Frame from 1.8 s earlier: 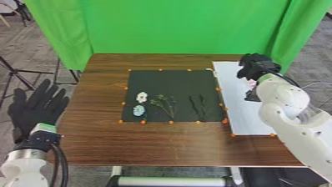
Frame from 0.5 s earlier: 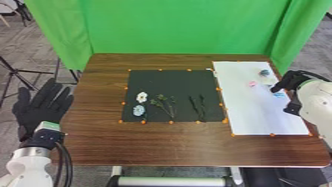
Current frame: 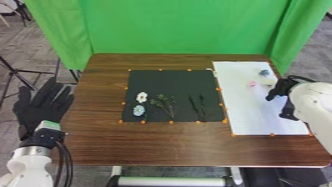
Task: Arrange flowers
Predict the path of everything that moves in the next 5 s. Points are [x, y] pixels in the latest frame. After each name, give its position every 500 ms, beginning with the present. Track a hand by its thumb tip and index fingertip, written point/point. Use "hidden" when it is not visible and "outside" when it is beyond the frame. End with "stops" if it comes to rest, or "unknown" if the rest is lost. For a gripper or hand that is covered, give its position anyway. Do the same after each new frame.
light blue flower: hidden [278, 103] [276, 105] [243, 89] [183, 79] [156, 87] [155, 93] [155, 98] stops
left robot hand: [24, 87]/[53, 78] [26, 86]/[56, 78] [27, 86]/[56, 78] [28, 87]/[57, 78] [32, 87]/[61, 79] [37, 86]/[65, 79] [38, 85]/[66, 78] [39, 85]/[66, 78] [35, 87]/[63, 79] [29, 89]/[58, 81] [28, 89]/[57, 81]
right robot hand: [267, 99]/[275, 89] [272, 104]/[274, 97] [274, 107]/[273, 103] [242, 91]/[241, 86] [183, 80]/[181, 75] [156, 86]/[153, 81] [156, 91]/[152, 84] [157, 92]/[153, 83] [185, 82]/[185, 71] [241, 78]/[244, 68] [265, 88]/[263, 76]

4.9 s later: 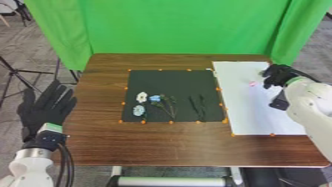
pink flower: [252, 84] [252, 86] [252, 87] [252, 89] [240, 85] [182, 76] [164, 92] [168, 93] [170, 95] [171, 95] [171, 98]
left robot hand: [28, 89]/[57, 81] [30, 89]/[59, 81] [33, 89]/[61, 81] [35, 88]/[63, 81] [30, 89]/[58, 83] [31, 91]/[59, 84] [36, 89]/[64, 81] [39, 90]/[66, 83] stops
right robot hand: [266, 87]/[264, 76] [261, 89]/[259, 79] [255, 90]/[255, 82] [250, 91]/[250, 85] [239, 86]/[240, 81] [182, 77]/[184, 72] [166, 93]/[165, 88] [169, 94]/[168, 88] [173, 96]/[170, 88] [173, 97]/[171, 88] [173, 99]/[170, 89]

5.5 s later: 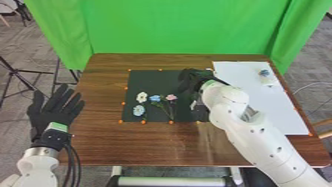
large white flower: [268, 82] [268, 82] [268, 82] [268, 82] [270, 83] [271, 86] [271, 88] [272, 89] [273, 89] [272, 91] [244, 87]
left robot hand: [38, 91]/[65, 85] [35, 93]/[63, 86] [34, 93]/[61, 86] [35, 93]/[62, 86] [35, 93]/[63, 86] [35, 94]/[62, 86] [35, 94]/[62, 87] [34, 95]/[62, 87] [34, 95]/[62, 88] [34, 96]/[62, 88] [31, 95]/[59, 87]
right robot hand: [180, 90]/[179, 78] [230, 76]/[235, 66] [261, 84]/[265, 73] [268, 87]/[272, 75] [268, 83]/[271, 74] [265, 88]/[265, 81] [264, 92]/[264, 85] [266, 92]/[266, 85] [267, 92]/[267, 85] [268, 93]/[267, 87] [244, 89]/[243, 83]

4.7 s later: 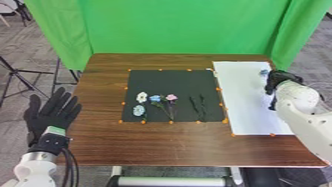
large white flower: [271, 91] [225, 84] [201, 85] [197, 90] [197, 92] [198, 94] [200, 96] [201, 98] [202, 100] [202, 99] [201, 96]
left robot hand: [34, 96]/[62, 88] [29, 94]/[57, 87] [33, 92]/[59, 85] [30, 92]/[58, 86] [28, 93]/[56, 87] stops
right robot hand: [269, 93]/[267, 88] [227, 86]/[226, 79] [204, 88]/[201, 80] [200, 92]/[198, 84] [201, 94]/[199, 86] [202, 95]/[201, 87] [204, 96]/[203, 88] [205, 97]/[203, 88] [206, 97]/[204, 88] [208, 96]/[209, 88] [207, 92]/[207, 86]

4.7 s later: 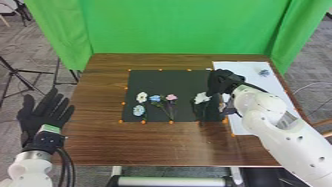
large white flower: [202, 98] [200, 94] [198, 91] stops
dark blue flower: [265, 73] [265, 73] [265, 73] [265, 73] hidden [264, 74] [264, 79] [264, 84] [264, 86] [264, 91] [248, 96]
left robot hand: [28, 96]/[54, 89] [28, 96]/[54, 89] [27, 96]/[54, 89] [30, 97]/[57, 90] [33, 96]/[60, 89] [37, 95]/[63, 89] [39, 95]/[66, 89] [40, 95]/[66, 89] [41, 95]/[68, 89] [44, 95]/[70, 89] [44, 93]/[70, 87]
right robot hand: [208, 95]/[210, 88] [206, 91]/[205, 84] [204, 86]/[200, 81] [222, 82]/[222, 76] [252, 73]/[257, 67] [262, 76]/[264, 70] [262, 81]/[264, 76] [262, 81]/[264, 75] [262, 83]/[260, 75] [261, 91]/[259, 86] [246, 96]/[243, 92]

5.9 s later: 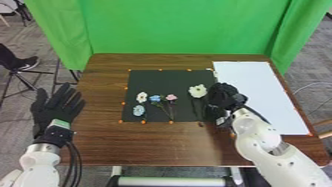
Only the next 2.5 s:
left robot hand: [41, 89]/[67, 84] [36, 91]/[62, 85] [32, 92]/[59, 86] [30, 88]/[56, 83] [28, 77]/[54, 72] [25, 71]/[52, 65]
right robot hand: [212, 104]/[209, 100] [212, 103]/[206, 97] [215, 92]/[214, 84] [226, 70]/[231, 55] [235, 60]/[242, 36] [234, 58]/[251, 32]

